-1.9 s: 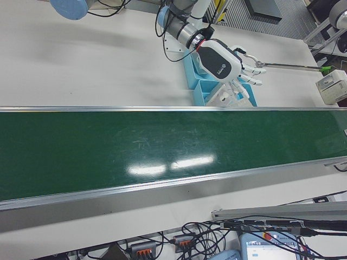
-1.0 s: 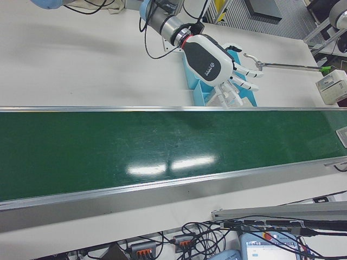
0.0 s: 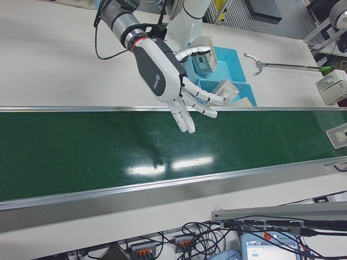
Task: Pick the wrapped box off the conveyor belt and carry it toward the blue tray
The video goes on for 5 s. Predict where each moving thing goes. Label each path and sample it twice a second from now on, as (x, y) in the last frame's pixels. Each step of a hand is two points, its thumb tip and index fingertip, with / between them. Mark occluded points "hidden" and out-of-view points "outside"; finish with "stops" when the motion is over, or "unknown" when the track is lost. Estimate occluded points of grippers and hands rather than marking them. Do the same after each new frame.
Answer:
plastic-wrapped white box: (340, 135) (338, 135) (336, 134) (334, 134) (332, 133) (327, 133) (322, 134) (317, 134) (310, 134) (304, 135) (297, 135)
white five-fingered robot hand: (210, 49)/(223, 101) (209, 49)/(220, 100) (210, 53)/(221, 103) (215, 62)/(226, 112) (220, 72)/(232, 122) (221, 77)/(231, 127) (220, 80)/(229, 132) (220, 83)/(226, 136) (219, 83)/(224, 140) (211, 84)/(212, 149) (202, 84)/(199, 159)

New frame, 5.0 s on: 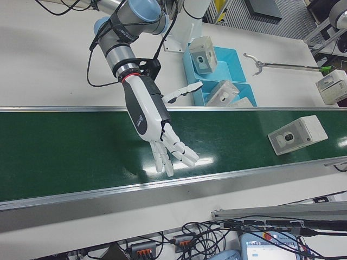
plastic-wrapped white box: (298, 135) (291, 135) (284, 136) (277, 136) (269, 136) (261, 137) (253, 137) (245, 138) (236, 138) (227, 138) (218, 139)
white five-fingered robot hand: (202, 84)/(198, 159) (204, 89)/(201, 159) (206, 92)/(204, 159) (207, 90)/(206, 159) (207, 88)/(206, 160) (207, 91)/(205, 162) (205, 96)/(203, 164) (203, 101)/(202, 166) (203, 105)/(203, 168) (203, 107)/(203, 168) (202, 109)/(204, 168)

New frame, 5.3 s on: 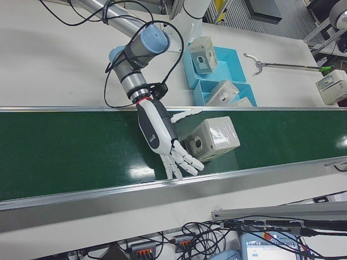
plastic-wrapped white box: (213, 139) (206, 137) (199, 136) (202, 126) (212, 111) (227, 81) (243, 50) (247, 33) (238, 32) (230, 30) (231, 32)
white five-fingered robot hand: (202, 110)/(204, 167) (203, 110)/(204, 168) (203, 110)/(203, 168) (208, 102)/(210, 154) (217, 87)/(222, 130) (231, 59)/(238, 98) (245, 29)/(253, 66) (248, 14)/(258, 48) (239, 14)/(251, 45) (231, 15)/(245, 42) (228, 15)/(258, 45)

